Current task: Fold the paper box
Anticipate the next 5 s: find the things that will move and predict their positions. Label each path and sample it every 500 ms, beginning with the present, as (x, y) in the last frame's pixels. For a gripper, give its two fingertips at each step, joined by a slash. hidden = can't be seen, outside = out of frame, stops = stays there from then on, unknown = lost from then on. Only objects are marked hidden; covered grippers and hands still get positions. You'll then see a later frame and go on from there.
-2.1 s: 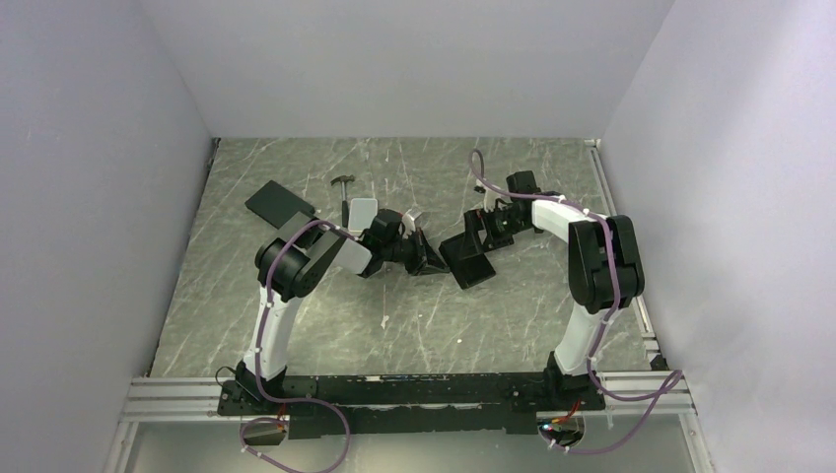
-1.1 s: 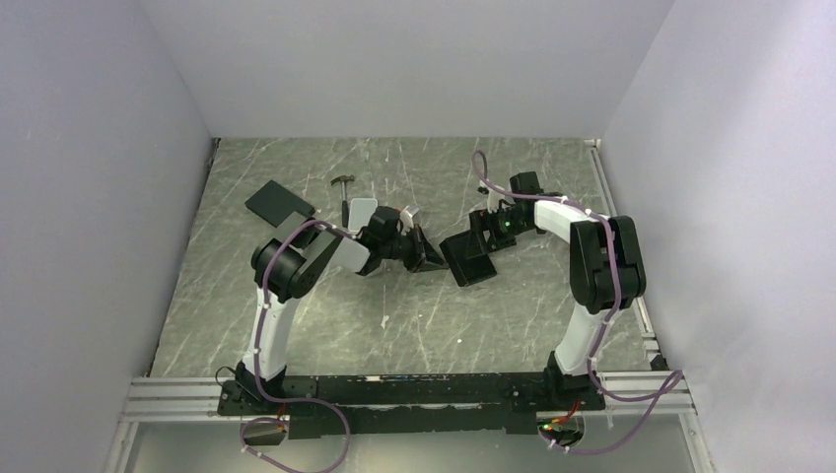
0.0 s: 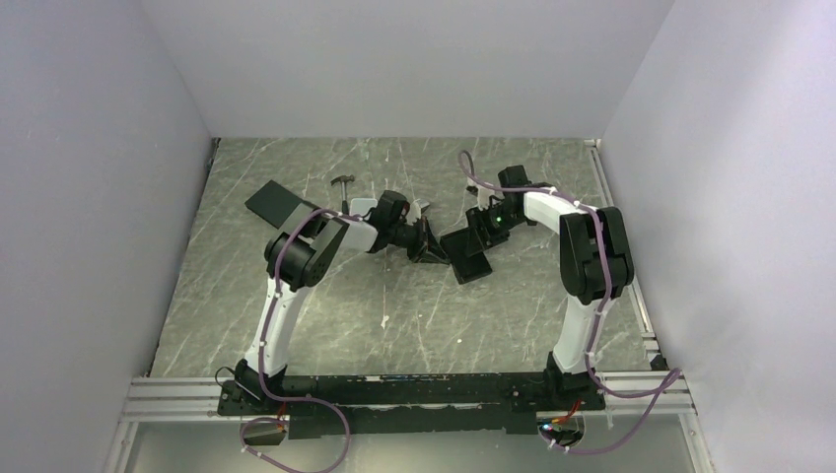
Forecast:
robot's left gripper: (451, 261)/(451, 261) (445, 261)/(445, 261) (439, 258)/(439, 258) (437, 258)/(437, 258) (436, 257)/(436, 257) (434, 254)/(434, 254) (430, 257)/(430, 257) (432, 250)/(432, 250) (437, 256)/(437, 256) (444, 257)/(444, 257) (450, 253)/(450, 253)

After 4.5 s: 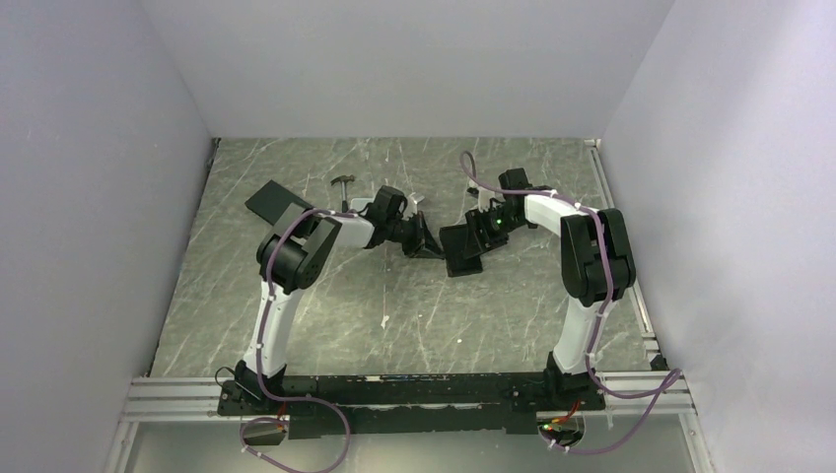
robot's right gripper: (464, 257)/(474, 254) (467, 254)/(477, 253) (467, 254)/(480, 252) (463, 254)/(482, 251) (465, 252)/(486, 247) (473, 243)/(494, 233) (448, 240)/(465, 227) (478, 231)/(497, 227) (473, 240)/(490, 239) (474, 243)/(486, 242) (471, 245)/(482, 244)

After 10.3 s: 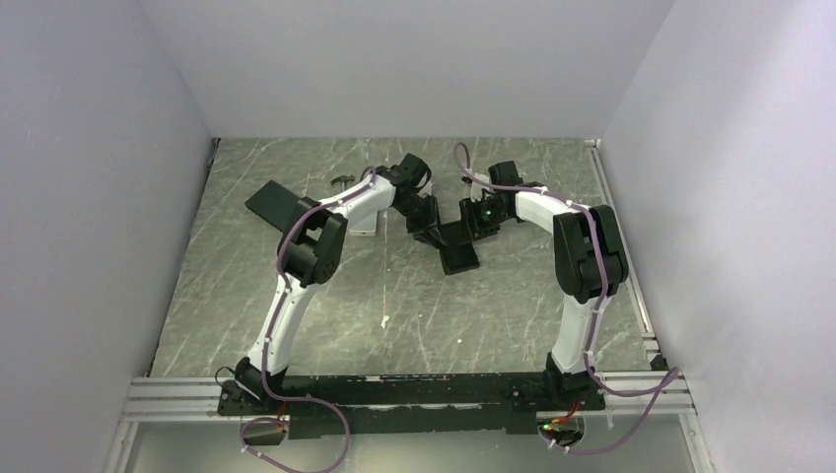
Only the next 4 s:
robot's left gripper: (437, 245)/(443, 243) (433, 246)/(441, 243) (434, 248)/(443, 244) (434, 250)/(441, 246) (432, 253)/(442, 246) (427, 253)/(437, 245) (424, 254)/(434, 246) (402, 247)/(418, 240) (323, 212)/(348, 199)
robot's right gripper: (458, 243)/(466, 241) (457, 243)/(465, 241) (455, 244)/(463, 242) (455, 246)/(462, 243) (453, 247)/(462, 244) (450, 249)/(465, 244) (452, 247)/(469, 242) (466, 236)/(488, 224) (528, 198)/(565, 190)

